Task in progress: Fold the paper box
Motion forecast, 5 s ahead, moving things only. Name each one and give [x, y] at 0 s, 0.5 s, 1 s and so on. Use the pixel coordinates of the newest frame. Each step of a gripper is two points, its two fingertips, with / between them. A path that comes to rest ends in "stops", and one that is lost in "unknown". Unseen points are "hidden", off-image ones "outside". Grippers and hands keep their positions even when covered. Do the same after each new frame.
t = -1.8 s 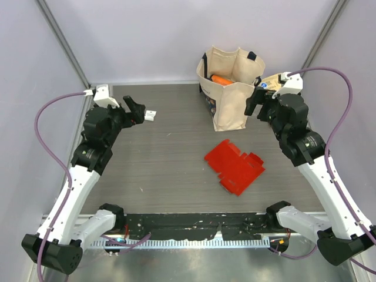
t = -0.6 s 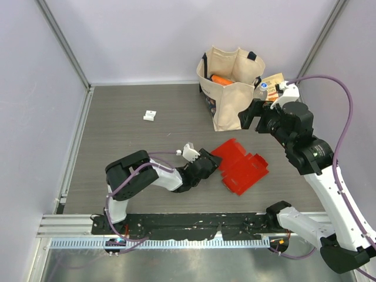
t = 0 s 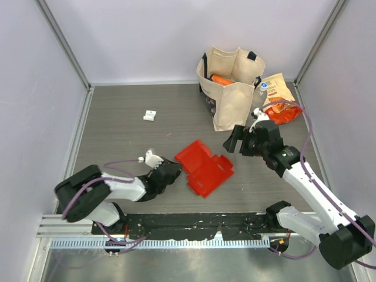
red paper box: [204, 168] [192, 168] [183, 162] [182, 161] [185, 178] [187, 181] [190, 182] [194, 178] [193, 176] [191, 176] [188, 176]
robot's left gripper: [181, 164]/[181, 164] [164, 166]/[164, 166] [163, 172]/[165, 166] [153, 159]/[169, 155] [172, 141]/[186, 147] [185, 153]/[193, 159] [187, 156]/[188, 157] [182, 151]/[190, 155] [186, 139]/[191, 139] stops
robot's right gripper: [224, 145]/[242, 147] [212, 168]/[220, 175] [203, 165]/[204, 166] [197, 153]/[197, 153] [200, 169]/[200, 169] [199, 170]/[199, 170] [199, 165]/[200, 165] [203, 162]/[203, 162] [201, 162]/[201, 162] [199, 159]/[199, 159] [194, 156]/[195, 156]

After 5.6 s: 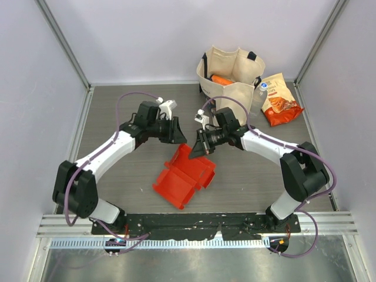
red paper box: [184, 176] [184, 175] [183, 173] [183, 173] [183, 173] [183, 171] [184, 170] [187, 171] [193, 170] [194, 168] [193, 166]
robot's left gripper: [182, 140]/[187, 141] [178, 142]/[181, 143] [181, 144]/[183, 144] [190, 146]/[194, 146] [158, 133]/[164, 132] [160, 152]/[165, 150] [167, 153]/[169, 153] [173, 157]/[175, 156] [172, 144]/[178, 144] [177, 145]/[182, 146] [161, 141]/[167, 140]
robot's right gripper: [190, 157]/[190, 157] [190, 156]/[190, 156] [189, 155]/[189, 155] [189, 155]/[189, 155] [189, 156]/[189, 156] [190, 153]/[190, 153] [189, 151]/[189, 151] [191, 152]/[191, 152] [196, 153]/[196, 153] [194, 152]/[194, 152] [198, 145]/[198, 145]

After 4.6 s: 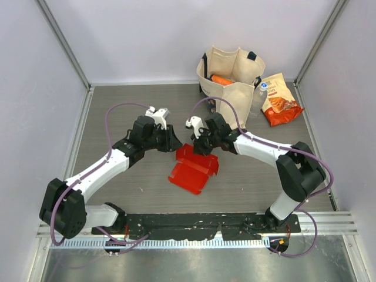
red paper box: [194, 168] [193, 166] [188, 158] [190, 153] [192, 149] [187, 155] [187, 156] [188, 157] [186, 155] [195, 164] [198, 167]
robot's left gripper: [177, 144]/[182, 144] [156, 141]/[164, 137] [166, 148]/[168, 145] [170, 145]/[171, 142] [171, 143]/[172, 140] [171, 143]/[171, 137] [176, 143]/[175, 139] [179, 142]/[179, 142] [174, 141]/[174, 140] [163, 148]/[171, 147] [173, 144]/[180, 145]
robot's right gripper: [194, 152]/[194, 152] [198, 148]/[198, 148] [196, 140]/[196, 140] [197, 137]/[197, 137] [197, 136]/[197, 136] [196, 136]/[196, 136] [196, 135]/[196, 135] [195, 137]/[195, 137] [191, 133]/[191, 133] [195, 149]/[195, 149] [193, 151]/[193, 150]

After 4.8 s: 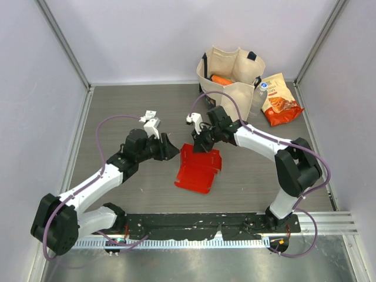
robot's left gripper: [172, 149]/[179, 150] [178, 143]/[183, 144] [182, 145]/[184, 146] [181, 146]/[182, 146] [183, 141]/[183, 141] [178, 146]/[178, 146] [177, 147]/[177, 147] [177, 146]/[177, 146] [177, 146]/[177, 146] [166, 147]/[177, 149] [159, 161]/[168, 159]
robot's right gripper: [194, 151]/[194, 151] [192, 151]/[192, 151] [192, 151]/[192, 151] [191, 151]/[192, 149] [196, 141]/[207, 140] [201, 125]/[214, 134] [193, 134]/[196, 145] [192, 136]/[194, 146] [193, 141]/[194, 144] [193, 145]/[193, 146] [193, 145]/[193, 145]

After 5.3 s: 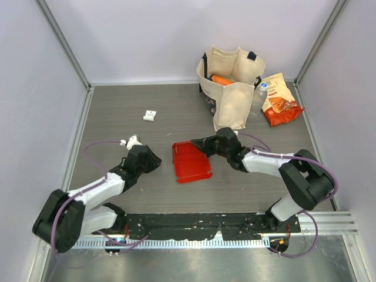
robot's left gripper: [156, 162]/[161, 160] [168, 162]/[171, 160] [167, 157]/[169, 155] [172, 153]/[173, 153] [171, 157]/[172, 156] [174, 160]/[175, 159] [177, 161]/[178, 160] [170, 161]/[176, 158] [166, 161]/[181, 159] [168, 156]/[172, 156] [168, 157]/[170, 157]

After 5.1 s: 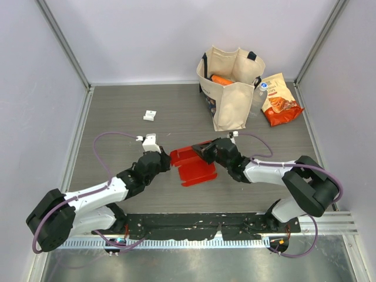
red paper box: [194, 164] [194, 164] [193, 163] [193, 163] [192, 161] [192, 160] [190, 158] [188, 157] [188, 156] [188, 159] [188, 164]
robot's left gripper: [168, 156]/[170, 156] [165, 158]/[169, 158] [159, 165]/[168, 162] [158, 167]/[169, 163] [158, 162]/[164, 158] [168, 160]/[171, 158] [162, 161]/[166, 157] [157, 157]/[161, 152] [163, 154]/[165, 150] [165, 156]/[166, 154] [168, 152]/[170, 149]
robot's right gripper: [193, 147]/[193, 148] [193, 148]/[193, 148] [194, 151]/[194, 151] [194, 150]/[194, 150] [194, 147]/[194, 147] [194, 145]/[194, 145] [193, 143]/[193, 143] [192, 142]/[192, 142] [190, 141]/[190, 141] [189, 141]/[189, 141] [185, 149]/[185, 149]

